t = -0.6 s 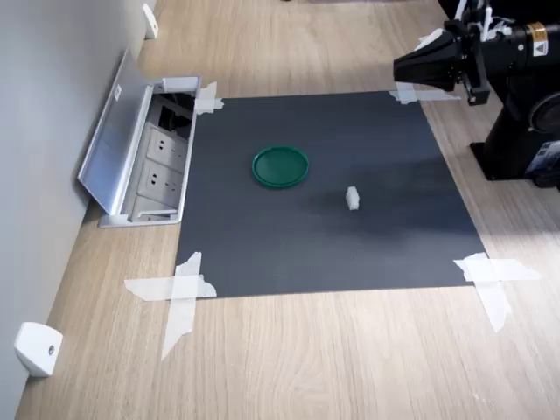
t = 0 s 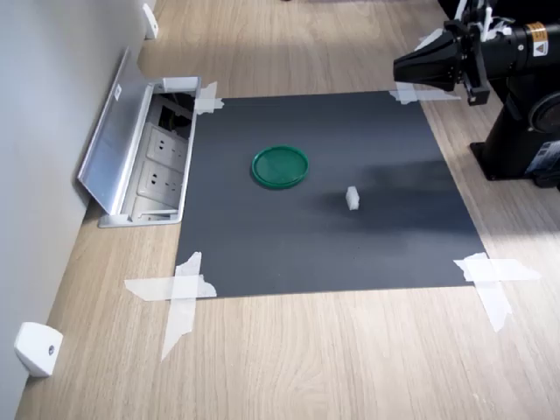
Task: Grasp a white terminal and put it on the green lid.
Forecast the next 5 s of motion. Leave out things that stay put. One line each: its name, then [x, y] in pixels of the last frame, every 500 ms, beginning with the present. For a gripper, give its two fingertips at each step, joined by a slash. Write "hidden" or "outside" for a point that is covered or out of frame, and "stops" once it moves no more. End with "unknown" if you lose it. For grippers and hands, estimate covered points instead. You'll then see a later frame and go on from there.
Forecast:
gripper: [397, 74]/[397, 74] [397, 74]/[397, 74] [398, 73]/[398, 73] [407, 67]/[407, 67] [401, 72]/[401, 72] [385, 111]/[384, 109] [394, 129]/[376, 107] [389, 167]/[367, 140] [367, 191]/[351, 163] [362, 206]/[347, 177] [360, 212]/[346, 183]

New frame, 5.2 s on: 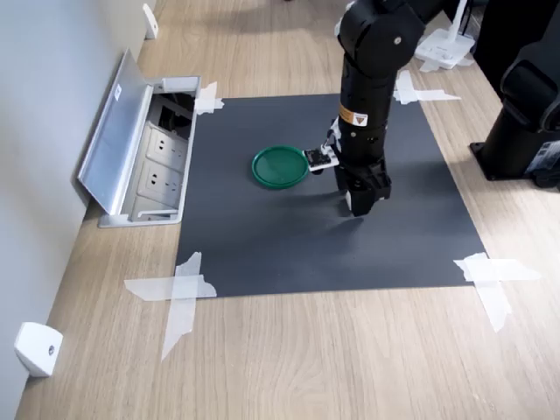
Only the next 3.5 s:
white terminal block: [352, 198] [353, 198] [316, 177] [287, 160] stops
gripper: [360, 212]/[347, 185] [357, 204]/[349, 188] [305, 157]/[299, 143] [288, 168]/[284, 155] [287, 165]/[283, 152] [286, 168]/[281, 145] [257, 53]/[257, 50] outside

